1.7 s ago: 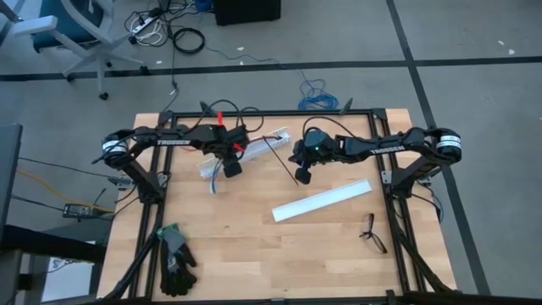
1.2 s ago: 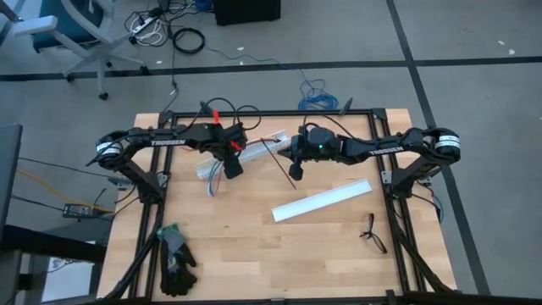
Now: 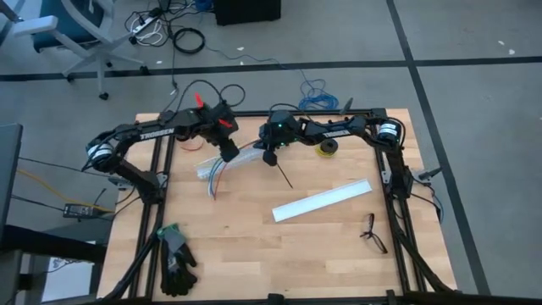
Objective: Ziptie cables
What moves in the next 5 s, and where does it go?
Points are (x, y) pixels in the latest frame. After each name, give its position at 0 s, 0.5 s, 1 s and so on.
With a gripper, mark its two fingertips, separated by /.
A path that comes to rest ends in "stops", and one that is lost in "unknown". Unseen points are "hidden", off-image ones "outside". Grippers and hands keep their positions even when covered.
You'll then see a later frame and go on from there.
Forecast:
white slotted cable duct: (242, 155) (242, 155) (242, 155) (244, 155) (245, 154) (250, 153) (255, 152) (255, 152) (255, 154) (254, 158) (253, 159)
bundle of coloured wires: (234, 156) (234, 156) (235, 156) (236, 155) (237, 154) (240, 154) (241, 153) (241, 153) (242, 156) (243, 161) (244, 162)
black zip tie: (277, 164) (276, 164) (276, 163) (277, 163) (278, 163) (283, 160) (286, 157) stops
robot's left gripper: (230, 142)/(233, 147) (221, 138)/(225, 143) (233, 135)/(237, 140) (236, 134)/(240, 139) (238, 127)/(242, 133) (239, 126)/(243, 132) (254, 130)/(256, 136) (263, 128)/(264, 133) (258, 142)/(258, 144) (256, 151)/(256, 151) (251, 156)/(251, 156)
robot's right gripper: (253, 146)/(253, 146) (268, 131)/(268, 131) (274, 128)/(274, 127) (272, 135)/(272, 132) (277, 141)/(277, 141) (288, 144)/(288, 144) stops

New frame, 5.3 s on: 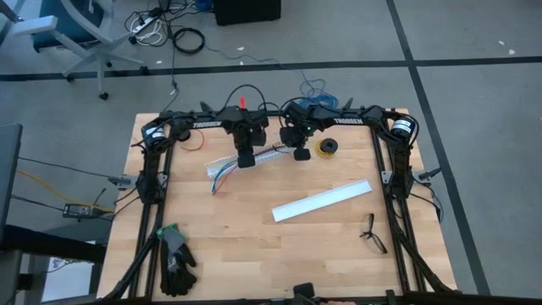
robot's left gripper: (247, 155)/(247, 156) (247, 156)/(247, 156) (241, 155)/(241, 156) (231, 157)/(231, 157) (219, 165)/(219, 165) (221, 153)/(221, 153) (232, 172)/(232, 172) (236, 183)/(236, 183) (220, 171)/(220, 171) (211, 160)/(211, 160) (229, 179)/(229, 179)
robot's right gripper: (289, 146)/(289, 146) (298, 147)/(298, 147) (301, 145)/(301, 145) (302, 145)/(302, 145) (301, 143)/(301, 143) (300, 142)/(300, 142) (298, 142)/(298, 142) (296, 143)/(296, 143) (295, 144)/(295, 144) stops

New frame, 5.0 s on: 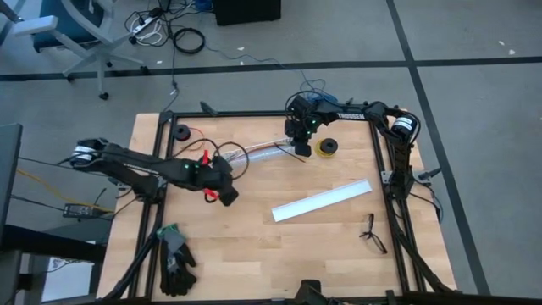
robot's left gripper: (229, 179)/(229, 179) (219, 180)/(219, 180) (209, 166)/(209, 167) (212, 173)/(212, 173) (218, 164)/(219, 164) (243, 176)/(243, 176) (251, 181)/(251, 181) (262, 185)/(264, 190) (264, 196)/(265, 202) (264, 205)/(265, 212) (264, 207)/(265, 214)
robot's right gripper: (292, 145)/(292, 145) (292, 145)/(292, 145) (291, 145)/(291, 145) (291, 146)/(291, 146) (287, 136)/(287, 136) (305, 149)/(305, 149) (317, 189)/(317, 189) (319, 201)/(319, 201) (323, 210)/(323, 210) (311, 215)/(311, 213) (306, 214)/(306, 211)

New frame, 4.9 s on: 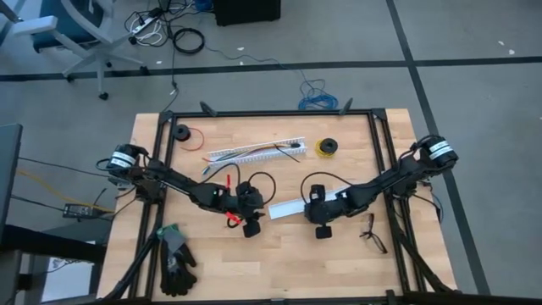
long white duct cover: (319, 200) (319, 199) (320, 199) (320, 200) (317, 206) (312, 211) (304, 199) stops
robot's left gripper: (264, 207)/(265, 214) (265, 205)/(267, 212) (266, 205)/(267, 212) (266, 205)/(268, 212) (268, 204)/(269, 211) (266, 200)/(267, 207) (273, 210)/(274, 217) stops
robot's right gripper: (307, 216)/(306, 211) (305, 212)/(304, 212) (307, 212)/(307, 208) (311, 212)/(311, 208) (309, 212)/(309, 212) (300, 216)/(300, 216) (295, 194)/(295, 194) (300, 195)/(300, 195) (304, 207)/(303, 205) (303, 205)/(303, 205) (294, 192)/(294, 192)

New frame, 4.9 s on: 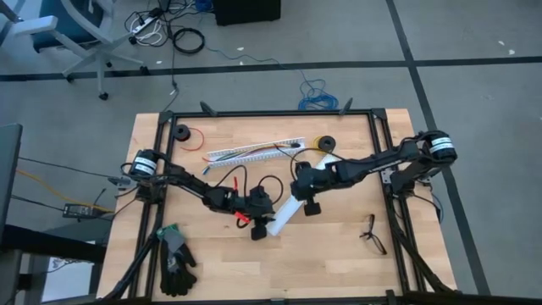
robot's left gripper: (275, 213)/(276, 220) (270, 211)/(270, 218) (263, 199)/(264, 206) (261, 193)/(262, 200) (262, 202)/(262, 208) (264, 191)/(264, 198) (258, 197)/(260, 204) (261, 207)/(262, 214) (262, 208)/(262, 208) (264, 206)/(264, 206) (261, 193)/(261, 193)
robot's right gripper: (292, 193)/(292, 193) (300, 202)/(300, 201) (303, 201)/(301, 196) (304, 199)/(303, 196) (292, 187)/(292, 187) (291, 191)/(291, 191) (311, 191)/(311, 191) (318, 204)/(318, 204) (320, 204)/(320, 204) (336, 195)/(336, 195) (328, 182)/(328, 182)

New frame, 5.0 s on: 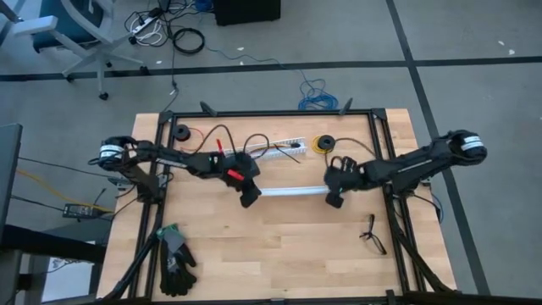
black zip tie: (286, 153) (286, 153) (286, 153) (286, 153) (286, 153) (286, 153) (286, 153) (286, 153) (286, 154) (282, 149) (282, 141)
long white duct cover: (294, 191) (295, 185) (295, 185) (295, 185) (295, 185) (298, 182) (297, 177) (298, 178) (297, 172) (286, 177) (273, 199)
robot's left gripper: (261, 193)/(261, 193) (253, 172)/(253, 172) (259, 185)/(259, 185) (265, 186)/(266, 190) (262, 188)/(262, 195) (265, 190)/(265, 190) (265, 184)/(265, 184) (262, 189)/(262, 189) (258, 165)/(258, 165) (257, 157)/(257, 158) (258, 164)/(258, 164)
robot's right gripper: (328, 182)/(328, 182) (337, 172)/(337, 172) (334, 169)/(334, 169) (335, 170)/(335, 170) (335, 170)/(335, 170) (335, 171)/(335, 171) (332, 171)/(332, 171) (332, 165)/(332, 165) (335, 169)/(335, 169) (335, 171)/(335, 171) (327, 163)/(327, 163)

